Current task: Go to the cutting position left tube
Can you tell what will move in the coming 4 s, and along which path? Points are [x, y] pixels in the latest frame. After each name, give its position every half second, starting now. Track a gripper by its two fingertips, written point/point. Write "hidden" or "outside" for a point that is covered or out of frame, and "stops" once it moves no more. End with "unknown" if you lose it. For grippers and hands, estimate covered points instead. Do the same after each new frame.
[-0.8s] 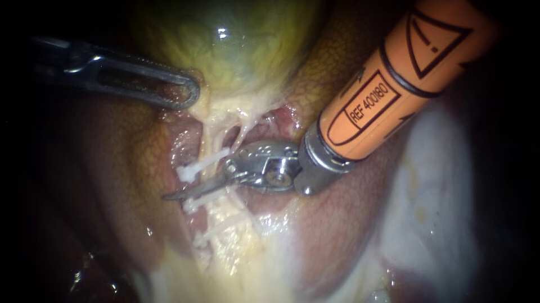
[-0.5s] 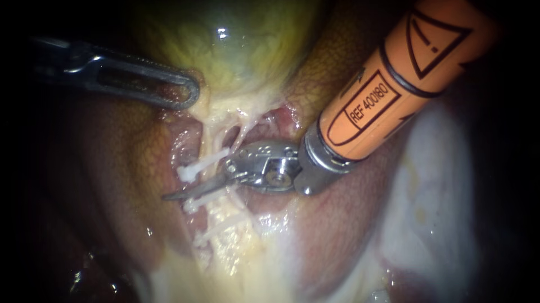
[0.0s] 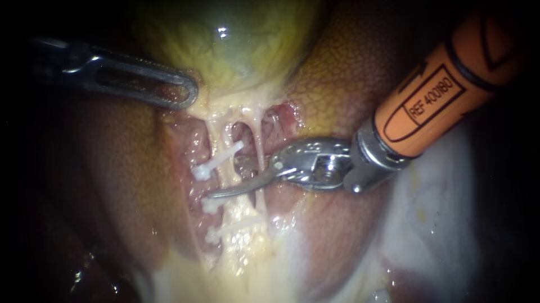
right gripper: [202, 196]/[214, 162] [241, 194]/[241, 155] [274, 198]/[267, 157] [273, 201]/[261, 157] [258, 201]/[248, 157] [241, 200]/[235, 158] [222, 205]/[215, 166] [203, 213]/[194, 177] [192, 217]/[181, 183]

